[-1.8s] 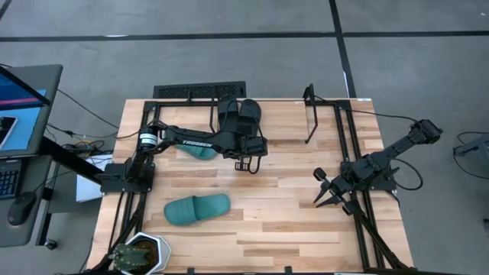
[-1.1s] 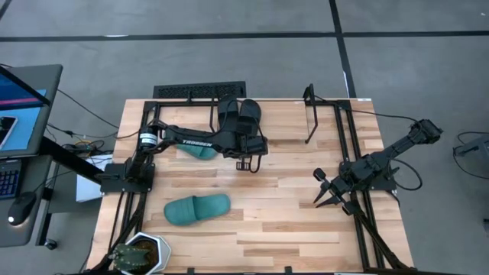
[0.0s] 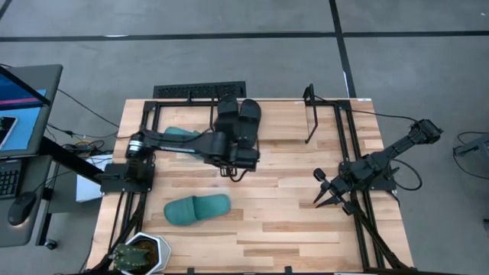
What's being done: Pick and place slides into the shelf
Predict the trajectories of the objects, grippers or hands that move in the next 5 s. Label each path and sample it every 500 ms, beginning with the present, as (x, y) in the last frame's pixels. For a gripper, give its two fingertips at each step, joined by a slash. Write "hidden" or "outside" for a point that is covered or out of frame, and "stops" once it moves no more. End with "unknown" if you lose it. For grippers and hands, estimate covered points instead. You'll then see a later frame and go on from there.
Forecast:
teal slide sandal: (197, 209) (197, 209) (197, 209) (197, 209) (197, 209) (197, 209) (197, 209) (204, 205) (216, 204) (229, 203) (235, 203)
robot's left gripper: (229, 140)/(230, 150) (215, 142)/(220, 151) (199, 168)/(203, 177) (184, 200)/(188, 209) (173, 207)/(177, 216) (174, 211)/(177, 220) (170, 209)/(174, 218) (178, 200)/(180, 209) (206, 180)/(206, 189) (223, 179)/(222, 188) (231, 190)/(231, 200)
robot's right gripper: (315, 207)/(313, 204) (315, 207)/(313, 204) (313, 204)/(311, 201) (312, 203)/(310, 200) (312, 203)/(310, 200) (309, 199)/(308, 195) stops

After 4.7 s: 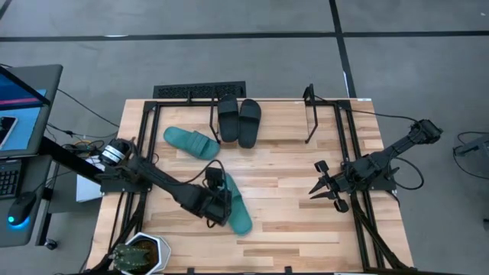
teal slide sandal: (235, 203) (235, 203) (235, 203) (231, 201) (238, 202) (248, 190) (253, 183) (255, 181) (256, 180) (254, 176) (257, 181)
robot's left gripper: (224, 182)/(223, 191) (231, 191)/(232, 201) (229, 192)/(230, 201) (223, 185)/(224, 193) (235, 191)/(235, 191) (247, 174)/(247, 174) (252, 167)/(252, 167) (255, 166)/(255, 166) (255, 164)/(255, 164) (256, 165)/(256, 165) (256, 170)/(257, 171)
robot's right gripper: (310, 198)/(308, 195) (310, 198)/(308, 195) (310, 198)/(308, 195) (310, 198)/(308, 195) (308, 194)/(307, 191) (304, 175)/(304, 172) (296, 180)/(296, 177) (276, 180)/(279, 170) (264, 182)/(268, 172) (261, 171)/(265, 165) (264, 172)/(264, 171)

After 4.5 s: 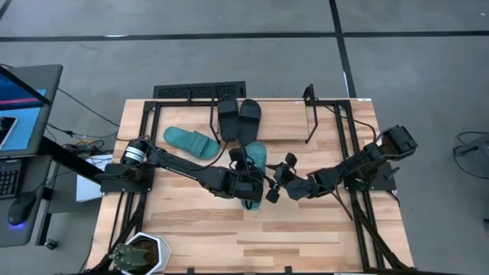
teal slide sandal: (254, 176) (257, 181) (260, 184) (265, 180) (276, 154) (284, 119) (281, 112) (275, 110) (277, 115) (276, 116) (275, 118)
robot's left gripper: (256, 165)/(256, 165) (256, 170)/(257, 171) (261, 179)/(262, 187) (252, 184)/(253, 195) (234, 164)/(241, 172) (225, 151)/(233, 159) (225, 151)/(233, 158) (224, 152)/(232, 159) (225, 153)/(233, 161) (226, 155)/(234, 163) (227, 157)/(235, 165)
robot's right gripper: (261, 171)/(265, 165) (264, 172)/(264, 171) (264, 173)/(264, 173) (265, 172)/(265, 172) (284, 144)/(284, 144) (298, 107)/(298, 107) (286, 103)/(286, 103) (285, 101)/(285, 101) (287, 107)/(287, 107) (285, 109)/(285, 109) (283, 110)/(284, 110)

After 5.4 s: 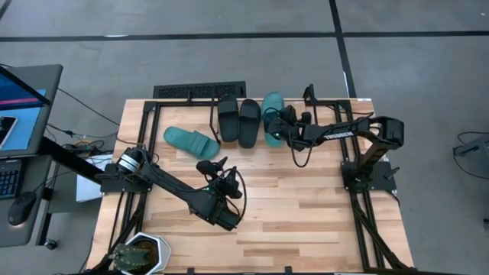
robot's left gripper: (227, 157)/(235, 165) (227, 157)/(235, 165) (227, 157)/(235, 165) (227, 157)/(235, 165) (227, 157)/(235, 165) (227, 157)/(235, 165) (226, 151)/(234, 158) (214, 148)/(219, 157) (193, 149)/(196, 158) (190, 142)/(195, 150) (210, 163)/(214, 171)
robot's right gripper: (282, 111)/(283, 111) (279, 113)/(281, 113) (277, 115)/(282, 114) (276, 118)/(283, 116) (275, 120)/(281, 118) (276, 121)/(282, 119) (281, 123)/(287, 120) (303, 139)/(309, 133) (310, 146)/(315, 140) (313, 144)/(318, 137) (314, 143)/(319, 137)

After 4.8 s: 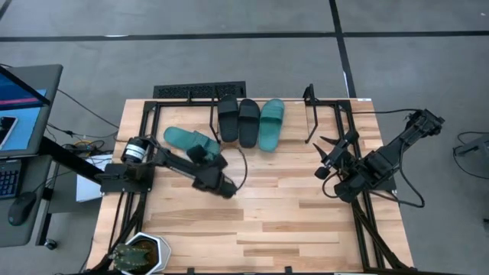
robot's left gripper: (202, 150)/(208, 158) (208, 167)/(211, 176) (206, 169)/(212, 177) (206, 162)/(214, 171) (192, 150)/(201, 157) (189, 141)/(198, 148) (192, 145)/(200, 152) (186, 146)/(194, 152) (186, 141)/(194, 148) (185, 143)/(194, 148) (192, 147)/(193, 148)

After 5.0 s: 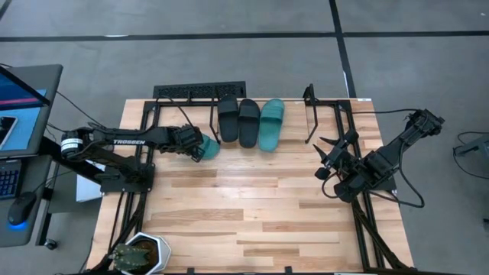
teal slide sandal: (192, 143) (188, 149) (190, 157) (214, 172) (237, 187) (254, 193) (263, 197) (262, 195) (261, 196) (261, 201) (261, 206)
robot's left gripper: (192, 147)/(193, 148) (194, 164)/(194, 164) (206, 162)/(206, 162) (214, 176)/(214, 176) (236, 193)/(236, 193) (258, 195)/(258, 195) (264, 198)/(265, 199) (263, 192)/(265, 195) (263, 197)/(265, 203) (254, 205)/(257, 212) (245, 213)/(248, 220)

